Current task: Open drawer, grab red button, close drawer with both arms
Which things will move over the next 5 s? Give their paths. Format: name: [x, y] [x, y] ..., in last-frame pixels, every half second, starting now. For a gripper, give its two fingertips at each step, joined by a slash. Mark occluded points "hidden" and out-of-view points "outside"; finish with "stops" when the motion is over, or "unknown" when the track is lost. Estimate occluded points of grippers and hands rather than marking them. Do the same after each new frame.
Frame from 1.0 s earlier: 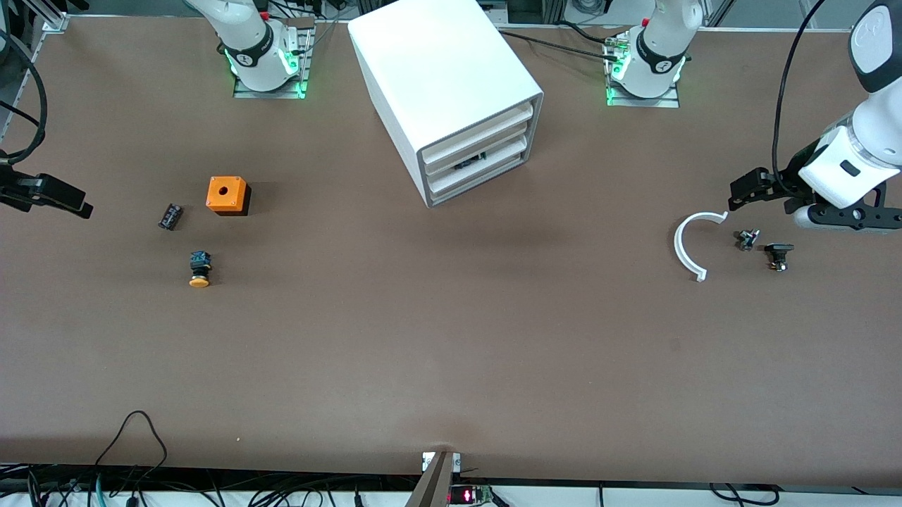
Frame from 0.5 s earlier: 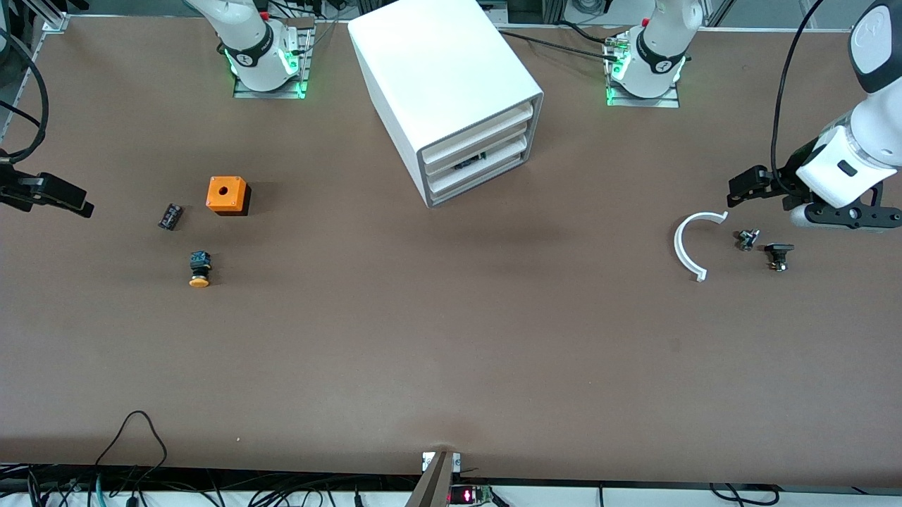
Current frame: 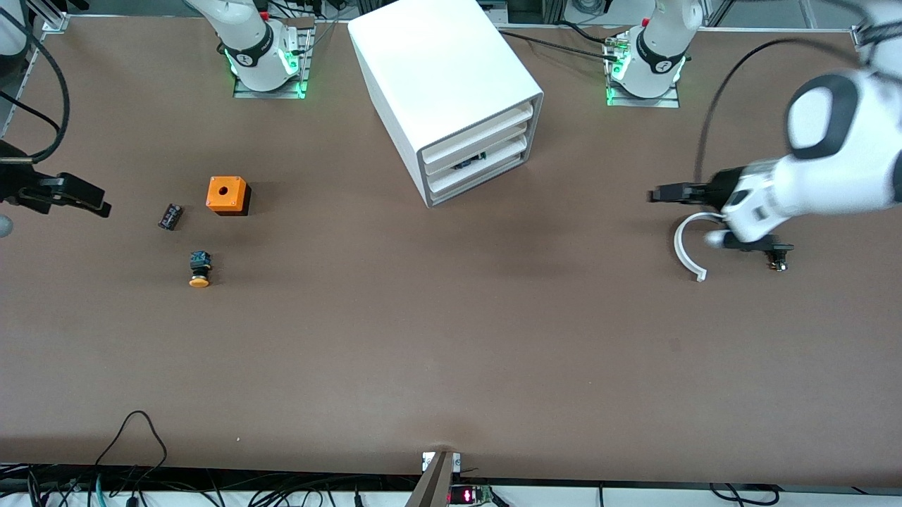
red push button: hidden hidden hidden hidden [472, 152] [493, 182] [503, 196] stops
white drawer: [459, 125] [459, 125] [459, 125] [460, 126] [466, 135] [488, 167] [498, 180] stops
robot's left gripper: [652, 197]/[686, 200] [556, 166]/[583, 171] [510, 147]/[532, 154] [493, 135]/[512, 143] [494, 139]/[502, 142] [536, 192]/[540, 194] [554, 217]/[571, 223] [633, 243]/[674, 253] [724, 236]/[779, 244] [742, 227]/[797, 230] [749, 219]/[805, 221]
robot's right gripper: [50, 209]/[106, 212] [126, 219]/[180, 214] [171, 222]/[225, 212] [208, 218]/[261, 203] [262, 223]/[313, 202] [320, 229]/[366, 204] [413, 234]/[450, 201] [463, 227]/[481, 187] [490, 204]/[497, 165] [483, 214]/[483, 176] [487, 216]/[485, 180]

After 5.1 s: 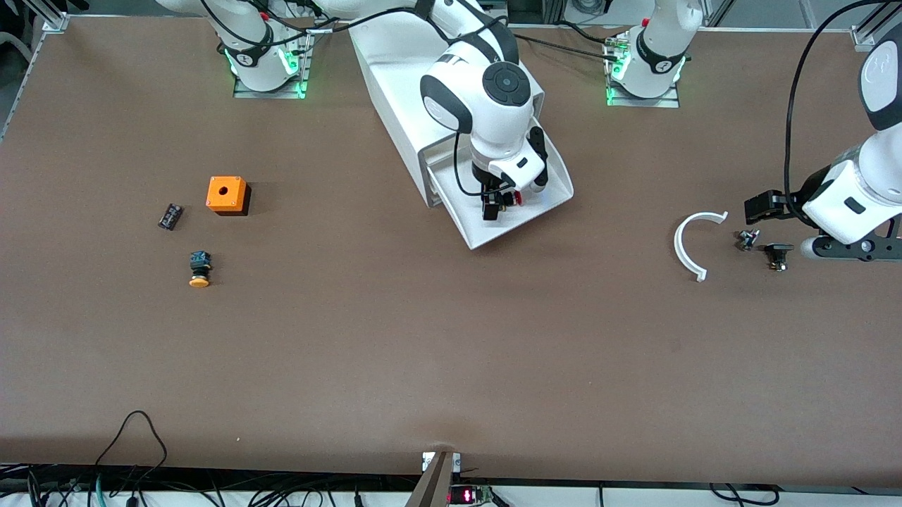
red push button: [503, 196] [503, 196] [502, 199] [494, 212] [445, 244] [348, 287] [313, 279] [278, 271] [251, 265] stops
white drawer: [498, 180] [498, 180] [498, 180] [498, 180] [498, 180] [494, 176] [482, 157] [469, 139] [459, 125] stops
robot's left gripper: [749, 219]/[805, 220] [747, 219]/[803, 219] [749, 219]/[805, 219] [750, 219]/[805, 219] [712, 231]/[759, 232] [601, 279]/[639, 271] [537, 261]/[571, 252] [495, 198]/[530, 193] [486, 161]/[522, 157] [558, 219]/[594, 213] [678, 205]/[726, 206]
robot's right gripper: [486, 217]/[485, 181] [492, 218]/[490, 186] [495, 213]/[494, 194] [489, 222]/[491, 207] [430, 252]/[443, 238] [318, 288]/[337, 282] [261, 283]/[279, 283] [244, 274]/[261, 274] [239, 261]/[259, 262] [215, 264]/[256, 264] [197, 250]/[243, 254]

